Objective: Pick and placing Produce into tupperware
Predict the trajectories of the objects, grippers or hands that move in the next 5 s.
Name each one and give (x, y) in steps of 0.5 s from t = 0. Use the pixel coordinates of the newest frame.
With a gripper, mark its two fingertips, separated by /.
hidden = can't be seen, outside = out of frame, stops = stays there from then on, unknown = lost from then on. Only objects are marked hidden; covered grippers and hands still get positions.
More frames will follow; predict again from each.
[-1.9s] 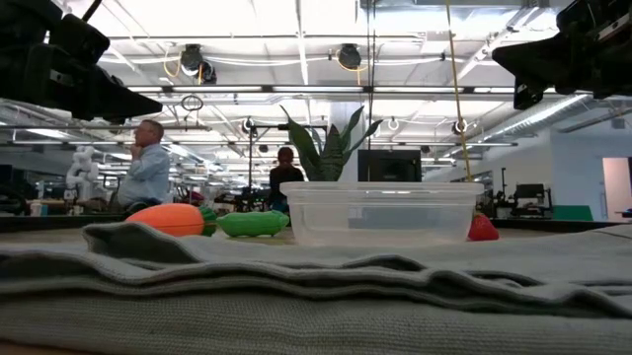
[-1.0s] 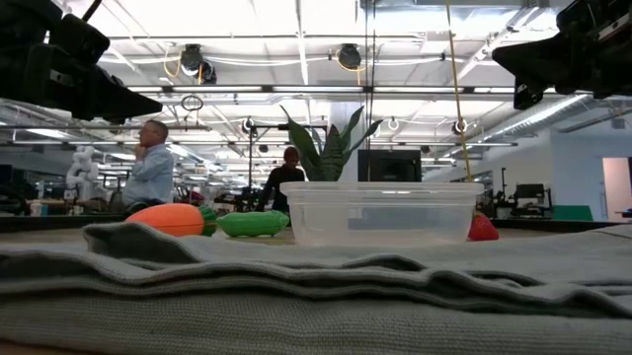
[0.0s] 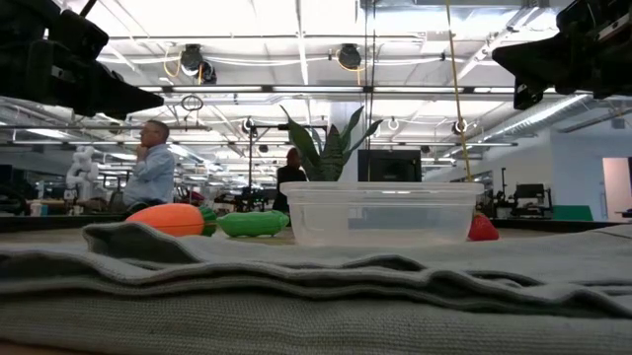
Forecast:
robot's left gripper: (164, 102)/(162, 101) (165, 93)/(164, 92) (167, 92)/(165, 91) (171, 92)/(171, 90) (193, 63)/(193, 62) (231, 80)/(232, 78) (269, 57)/(270, 56) (281, 76)/(281, 75) (272, 109)/(272, 108) (267, 117)/(267, 116) (267, 116)/(267, 115)

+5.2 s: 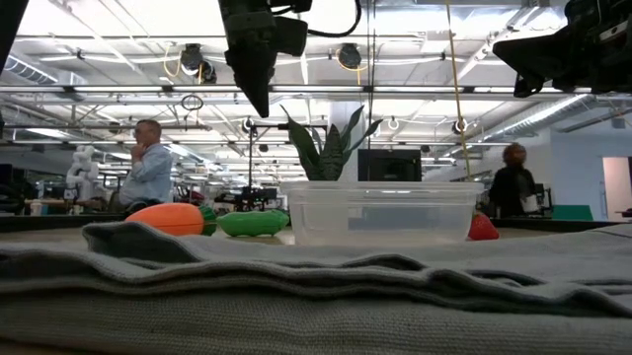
green toy cucumber: (253, 224) (253, 224) (253, 224) (253, 224) (253, 224) (253, 224) (257, 216) (269, 182) (281, 148) (294, 119) (307, 96)
robot's left gripper: (267, 118)/(267, 117) (247, 155)/(244, 147) (263, 177)/(263, 171) (265, 201)/(265, 198) (262, 241)/(258, 246) (262, 237)/(257, 241) (260, 238)/(257, 239) (271, 208)/(268, 208) (286, 162)/(282, 160) (302, 119)/(300, 115) (310, 107)/(308, 103)

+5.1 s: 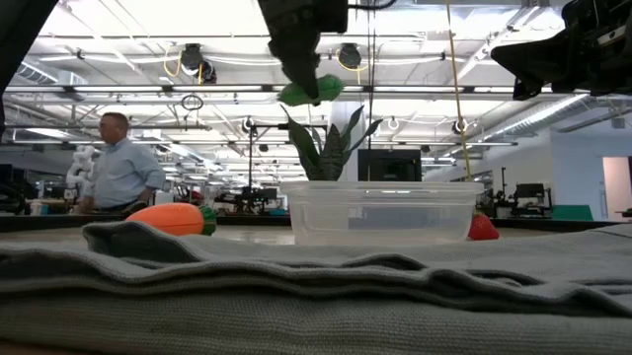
green toy cucumber: (310, 92) (348, 94) (369, 112) (370, 133) (371, 148) (372, 165) (373, 182) (371, 195) (364, 200) (367, 210) (374, 224)
robot's left gripper: (320, 102)/(318, 97) (368, 76)/(366, 68) (381, 130)/(380, 125) (383, 146)/(383, 141) (374, 168)/(372, 164) (386, 166)/(384, 162) (393, 198)/(392, 196) (378, 211)/(376, 210) (378, 211)/(376, 211) (377, 211)/(376, 211) (383, 199)/(382, 199)

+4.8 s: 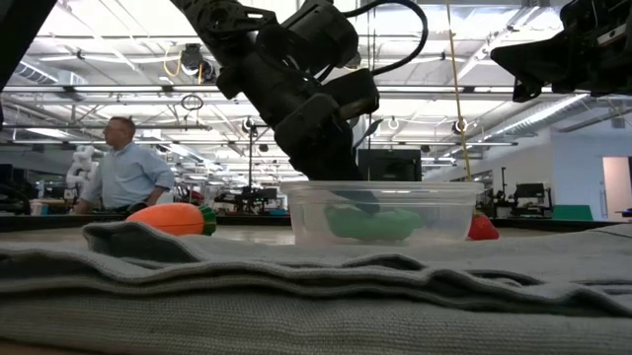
robot's left gripper: (377, 211)/(376, 210) (381, 136)/(377, 133) (317, 62)/(317, 61) (269, 41)/(269, 41) (217, 70)/(217, 70) (186, 90)/(186, 90) (181, 93)/(181, 93) (182, 90)/(181, 90) (182, 78)/(182, 78) stops
robot's right gripper: (494, 57)/(494, 57) (494, 57)/(494, 57) (494, 55)/(494, 55) (495, 55)/(494, 55) (494, 56)/(494, 56) (494, 61)/(494, 61) (489, 73)/(489, 73) (486, 64)/(486, 64) (460, 63)/(460, 63) (454, 66)/(454, 66) (454, 96)/(454, 96)

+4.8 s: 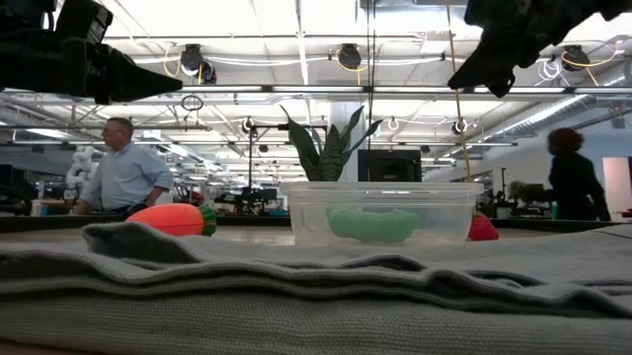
red toy strawberry: (482, 228) (482, 228) (482, 228) (482, 228) (482, 228) (482, 228) (482, 228) (482, 228) (480, 216) (478, 196) (475, 177)
robot's right gripper: (455, 84)/(455, 84) (466, 125)/(466, 125) (472, 125)/(472, 131) (492, 153)/(482, 159) (479, 173)/(475, 180) (469, 188)/(469, 197) (472, 215)/(471, 219) (471, 225)/(470, 226) (470, 225)/(470, 225) (474, 209)/(473, 211) (466, 170)/(464, 174)

